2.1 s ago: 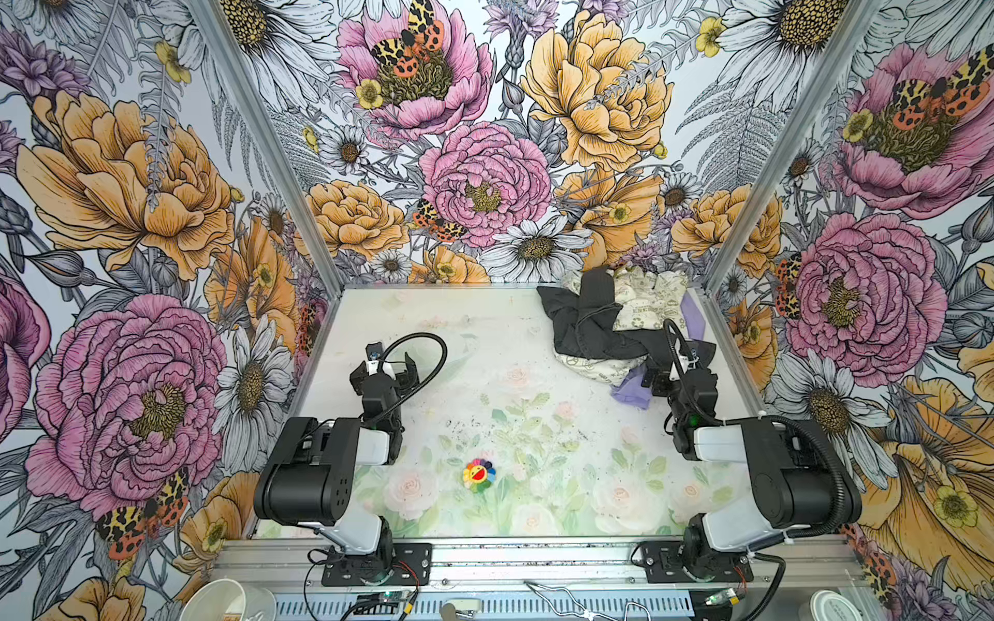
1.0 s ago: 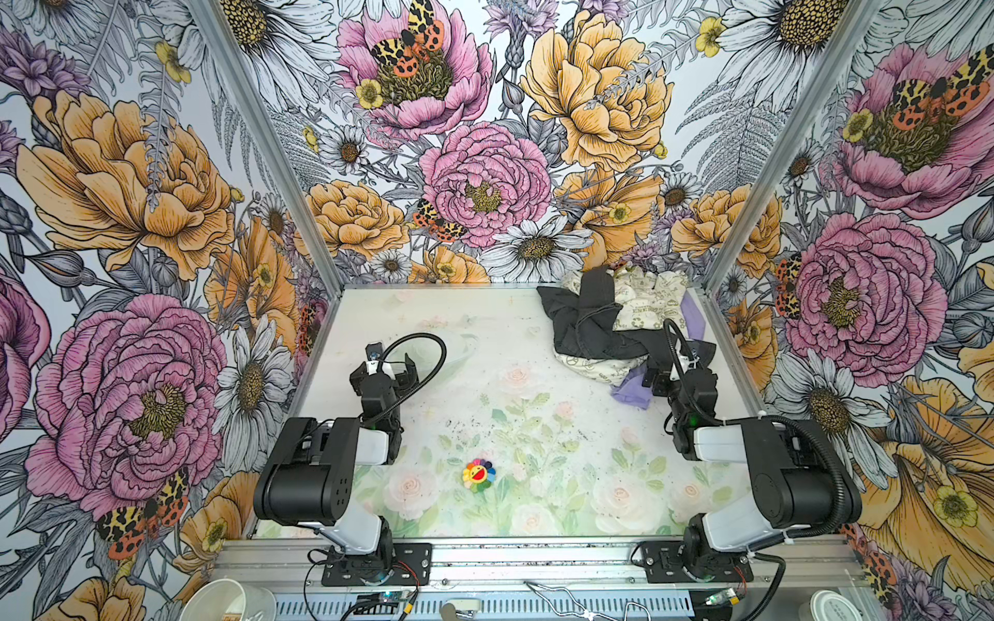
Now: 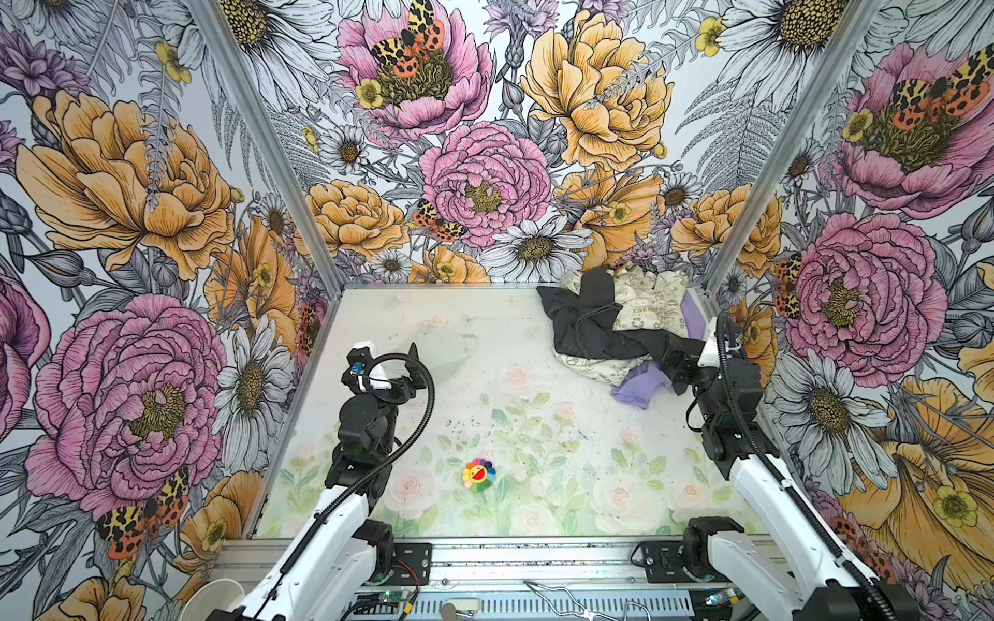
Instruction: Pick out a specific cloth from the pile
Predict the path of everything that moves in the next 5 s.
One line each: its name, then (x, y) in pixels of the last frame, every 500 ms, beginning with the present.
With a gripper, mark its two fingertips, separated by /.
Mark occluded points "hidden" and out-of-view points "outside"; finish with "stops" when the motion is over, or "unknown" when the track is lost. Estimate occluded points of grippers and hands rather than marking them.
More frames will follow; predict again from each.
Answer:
purple cloth: (654, 360) (654, 360) (654, 360) (654, 360) (654, 360) (654, 360) (655, 354) (665, 346) (675, 332) (659, 332) (609, 368)
left gripper: (360, 346)/(413, 342) (401, 345)/(453, 350) (419, 345)/(469, 352) (422, 345)/(472, 352) (422, 345)/(472, 352) (422, 345)/(472, 352) (419, 345)/(470, 351) (418, 345)/(467, 351) (424, 345)/(469, 353) (449, 345)/(487, 361) (492, 333)/(526, 357)
right gripper: (666, 338)/(716, 335) (645, 352)/(691, 349) (648, 365)/(688, 363) (645, 374)/(676, 371) (645, 373)/(663, 369) (653, 358)/(659, 356) (662, 322)/(668, 320) (683, 286)/(688, 283) (699, 254)/(704, 251) (677, 228)/(681, 225) (597, 271)/(602, 268)

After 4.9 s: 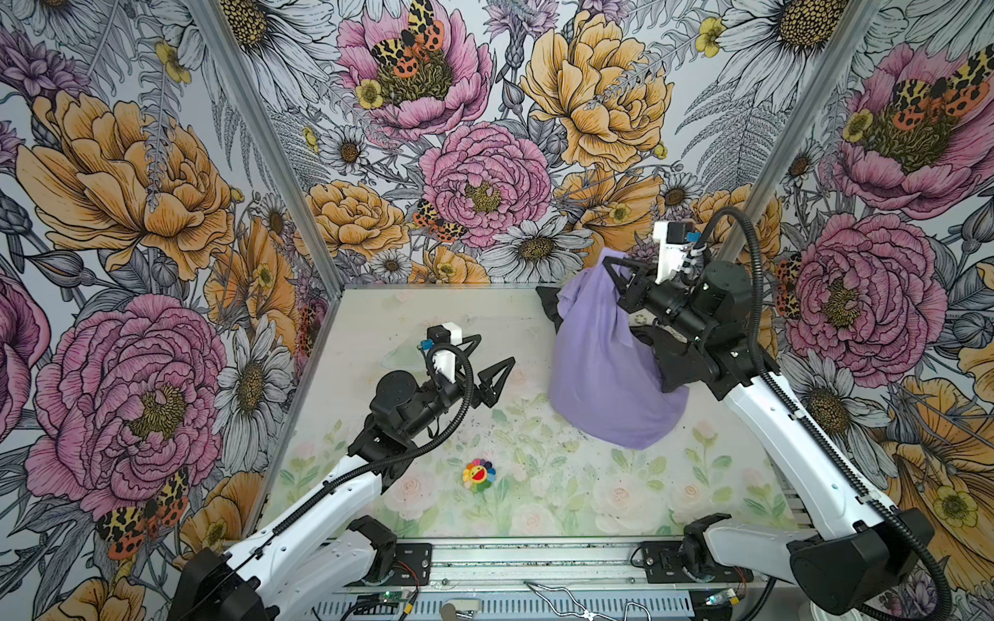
purple cloth: (610, 363) (604, 381) (601, 388) (599, 388) (598, 388) (587, 377) (554, 363) (482, 344) (432, 319) (444, 316) (447, 349)
left gripper: (480, 335)/(514, 359) (526, 328)/(557, 351) (553, 325)/(576, 344) (565, 326)/(575, 337) (567, 324)/(572, 329) (544, 298)/(548, 303) (522, 272)/(527, 276) (449, 240)/(454, 245) (413, 194)/(417, 198) (406, 221)/(410, 225) (391, 297)/(398, 300)
right gripper: (603, 261)/(607, 258) (583, 301)/(587, 298) (576, 317)/(580, 314) (578, 318)/(582, 315) (587, 320)/(609, 314) (598, 317)/(637, 306) (604, 321)/(646, 310) stops

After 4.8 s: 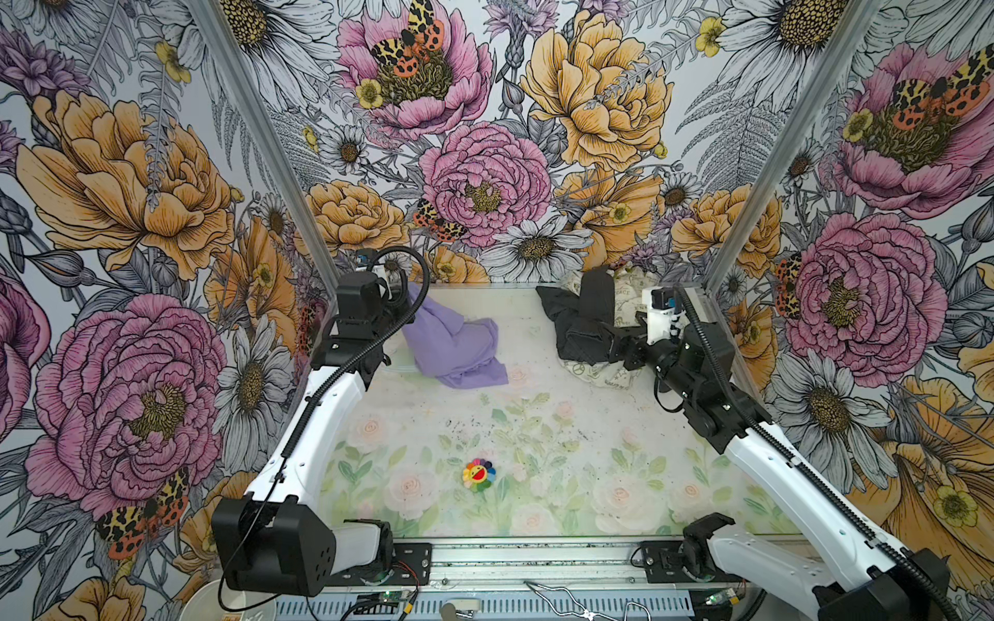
purple cloth: (452, 345) (439, 356) (427, 374) stops
left gripper: (402, 278)/(407, 281) (374, 325)/(385, 328) (323, 329)/(370, 340) (367, 344)/(403, 355) (410, 360)/(437, 369) (418, 368)/(444, 374) (423, 370)/(447, 377) (427, 372)/(447, 378) (430, 376)/(442, 380) (431, 378)/(438, 379) (395, 367)/(401, 370)

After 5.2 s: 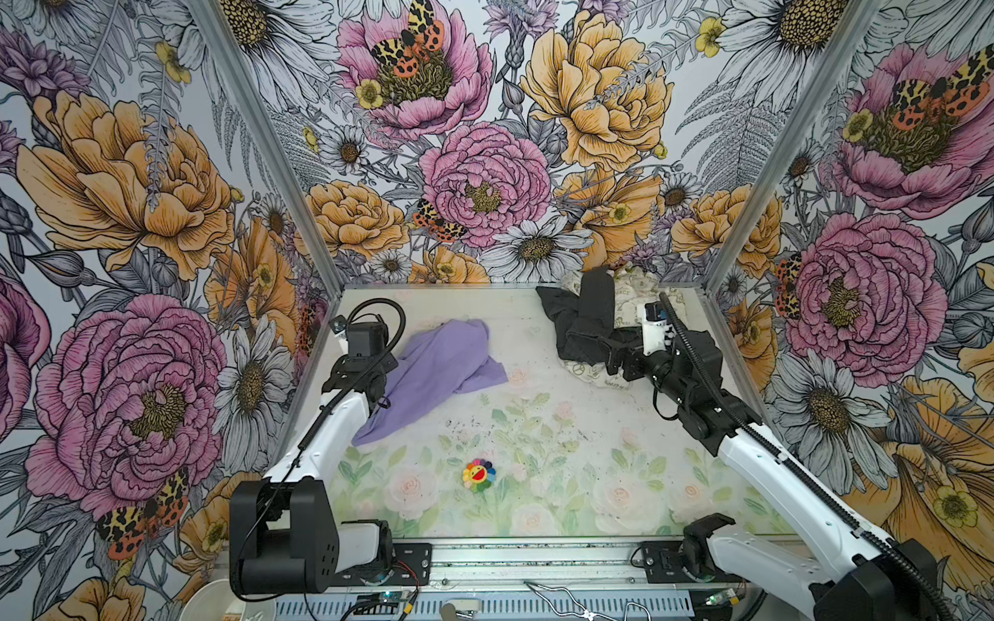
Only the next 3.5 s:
left gripper: (377, 363)/(384, 366) (323, 388)/(329, 391) (331, 368)/(369, 352) (342, 373)/(392, 359) (350, 373)/(398, 364) (360, 366)/(404, 360) (367, 360)/(409, 355) (367, 359)/(409, 353)
right gripper: (601, 338)/(640, 324) (601, 338)/(640, 324) (603, 341)/(642, 327) (623, 350)/(665, 339) (637, 359)/(681, 352) (644, 361)/(686, 356) stops

